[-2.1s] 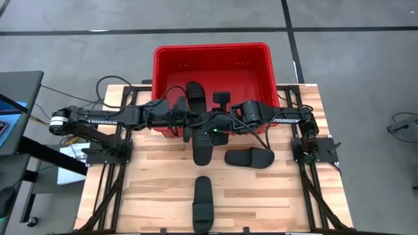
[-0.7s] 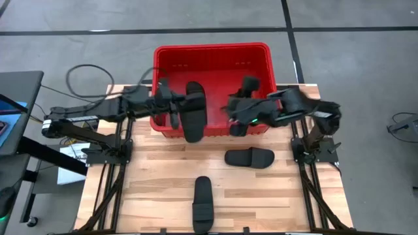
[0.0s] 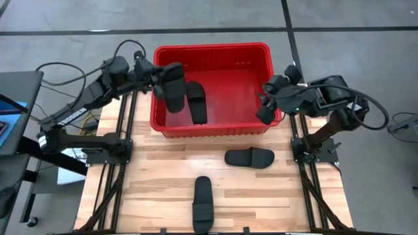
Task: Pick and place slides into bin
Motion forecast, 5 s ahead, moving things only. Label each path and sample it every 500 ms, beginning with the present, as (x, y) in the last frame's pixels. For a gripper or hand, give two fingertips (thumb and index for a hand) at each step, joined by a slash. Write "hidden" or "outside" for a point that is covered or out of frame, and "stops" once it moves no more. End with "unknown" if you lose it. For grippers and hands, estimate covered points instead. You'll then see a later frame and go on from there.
black slide sandal: (174, 87) (177, 82) (178, 88) (178, 94) (178, 95) (178, 95) (177, 103) (184, 95) (187, 102) (181, 104) (180, 103)
robot's left gripper: (170, 68)/(171, 69) (173, 62)/(174, 63) (179, 69)/(180, 70) (178, 74)/(179, 75) (178, 78)/(179, 79) (179, 82)/(180, 82) (177, 81)/(178, 81) (182, 73)/(183, 74) (188, 80)/(188, 81) (181, 80)/(182, 80) (180, 81)/(181, 81)
robot's right gripper: (256, 93)/(261, 85) (263, 95)/(268, 87) (273, 87)/(279, 80) (279, 86)/(285, 78) stops

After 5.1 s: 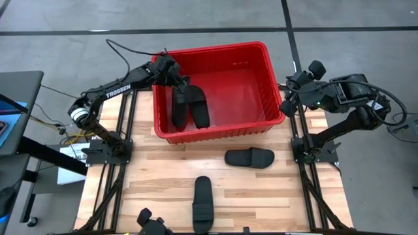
red plastic bin: (217, 92) (217, 93) (208, 103) (204, 106) stops
black slide sandal: (180, 103) (180, 102) (174, 105) stops
black slide sandal: (199, 106) (198, 108) (192, 115) stops
black slide sandal: (250, 157) (250, 157) (247, 164) (244, 171) stops
robot's left gripper: (180, 80)/(181, 81) (177, 82)/(180, 84) (173, 83)/(176, 85) (169, 79)/(174, 83) (175, 67)/(180, 73) (167, 52)/(172, 59) (156, 79)/(158, 88) (154, 98)/(155, 106) (153, 109)/(152, 118) (154, 113)/(152, 121) (155, 112)/(154, 120)
robot's right gripper: (279, 86)/(285, 78) (279, 86)/(285, 78) (279, 86)/(285, 78) (279, 86)/(285, 78) (279, 86)/(285, 78) (267, 101)/(272, 93) (251, 143)/(253, 134) (230, 174)/(231, 165) (218, 201)/(218, 194) (226, 199)/(227, 193) (230, 185)/(230, 179)

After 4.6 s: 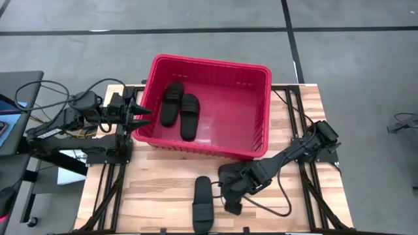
black slide sandal: (203, 205) (203, 205) (203, 205) (203, 205) (203, 205) (203, 205) (203, 205) (202, 205) (202, 206) (204, 200) (206, 187)
robot's right gripper: (228, 195)/(229, 189) (231, 185)/(231, 179) (234, 175)/(234, 169) (221, 196)/(220, 191) (206, 189)/(206, 184) (206, 182)/(205, 177) (206, 180)/(206, 174) (205, 181)/(205, 177) (206, 181)/(206, 181) (206, 179)/(206, 179) (205, 167)/(205, 167)

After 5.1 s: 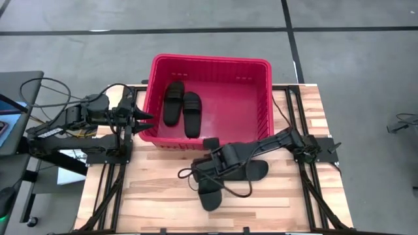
black slide sandal: (207, 185) (225, 172) (232, 131) (235, 118) (238, 104) (241, 95) (243, 98) (244, 101) (246, 105) (247, 107) (242, 111)
operator's hand: outside outside outside outside outside (252, 226)/(274, 218) (250, 225)/(272, 215) (249, 225)/(271, 212) stops
robot's left gripper: (154, 118)/(154, 125) (152, 107)/(154, 114) (150, 103)/(154, 109) (149, 104)/(153, 111) (147, 98)/(152, 104) (143, 92)/(149, 98) stops
robot's right gripper: (206, 164)/(206, 164) (225, 148)/(225, 148) (239, 107)/(239, 107) (251, 72)/(251, 72) (243, 72)/(243, 71) (244, 72)/(244, 72) (239, 78)/(239, 78) (242, 76)/(242, 76) (245, 84)/(245, 84) stops

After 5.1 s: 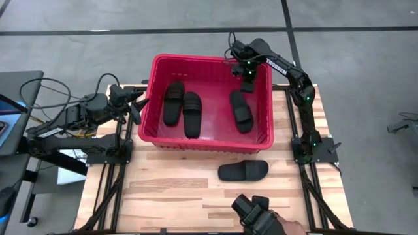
robot's left gripper: (144, 93)/(150, 99) (144, 93)/(150, 99) (144, 93)/(150, 99) (144, 93)/(150, 99) (148, 96)/(152, 102) (162, 103)/(164, 111) (170, 124)/(168, 133) (188, 144)/(187, 154) (206, 163)/(202, 172) (222, 167)/(216, 172) (222, 176)/(215, 178)
robot's right gripper: (246, 88)/(246, 85) (247, 80)/(248, 77) (251, 84)/(251, 80) (251, 107)/(251, 103) (253, 122)/(253, 118) (266, 142)/(266, 139) (280, 160)/(281, 157) (287, 163)/(287, 159) (291, 167)/(290, 164) stops

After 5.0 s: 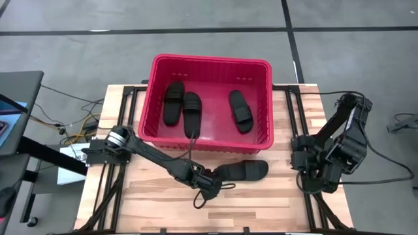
black slide sandal: (244, 171) (244, 171) (244, 171) (244, 171) (244, 172) (244, 172) (240, 170) (236, 169) (232, 157) (228, 129) (224, 101)
robot's left gripper: (222, 176)/(215, 178) (225, 179)/(218, 181) (224, 177)/(217, 179) (227, 178)/(220, 178) (221, 172)/(220, 172) (223, 173)/(222, 173) (218, 178)/(217, 178) (206, 176)/(206, 176) (207, 163)/(206, 163) (200, 138)/(200, 138) (192, 102)/(191, 102)
robot's right gripper: (292, 169)/(291, 165) (292, 169)/(291, 165) (291, 171)/(291, 167) (291, 171)/(291, 167) (291, 171)/(290, 167) (290, 171)/(290, 167) (291, 171)/(291, 167) (292, 170)/(291, 166) (292, 170)/(291, 166) (291, 169)/(290, 165) (281, 157)/(281, 153)

